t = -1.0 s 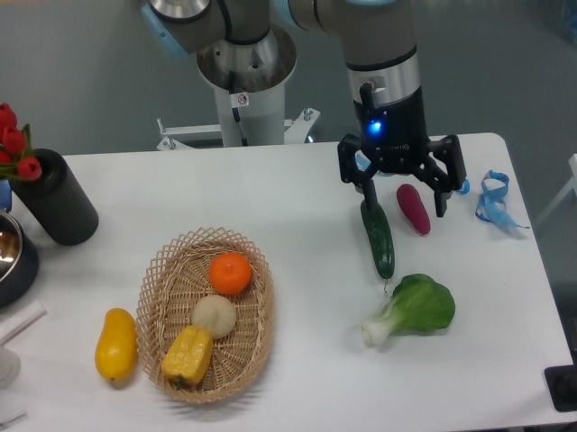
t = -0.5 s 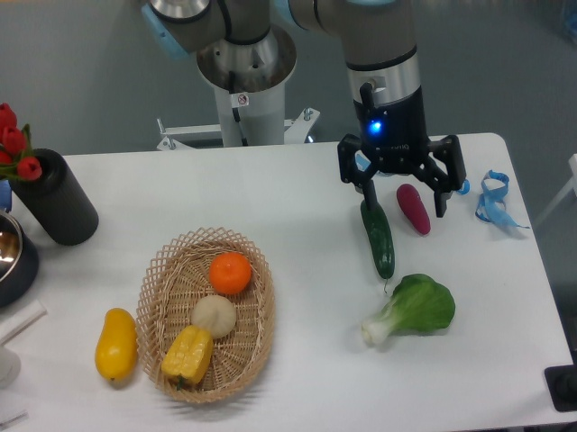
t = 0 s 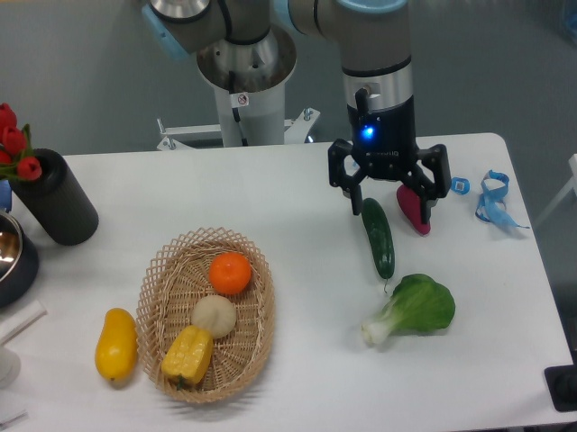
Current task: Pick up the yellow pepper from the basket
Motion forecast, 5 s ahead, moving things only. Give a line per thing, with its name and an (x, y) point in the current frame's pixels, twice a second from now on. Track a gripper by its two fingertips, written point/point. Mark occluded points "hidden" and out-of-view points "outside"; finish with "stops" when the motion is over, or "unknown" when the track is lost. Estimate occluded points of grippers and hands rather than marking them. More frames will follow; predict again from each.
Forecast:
gripper: (422, 221)/(360, 213) (389, 232)/(322, 226) (324, 268)/(258, 262) (271, 307)/(211, 300) (248, 336)/(193, 325) (225, 347)/(173, 333) (221, 351)/(171, 335) (221, 356)/(171, 341) (218, 359)/(169, 343) (211, 358)/(164, 343) (196, 357)/(179, 351)

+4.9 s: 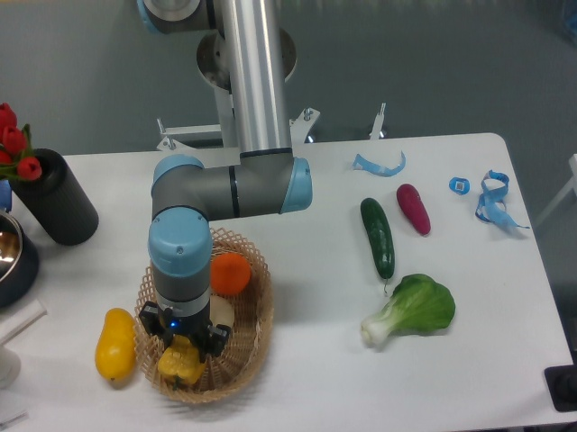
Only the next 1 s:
yellow bell pepper: (182, 357) (211, 350) (239, 343)
gripper: (197, 356)/(178, 350) (194, 357)/(179, 352) (255, 341)/(238, 335)

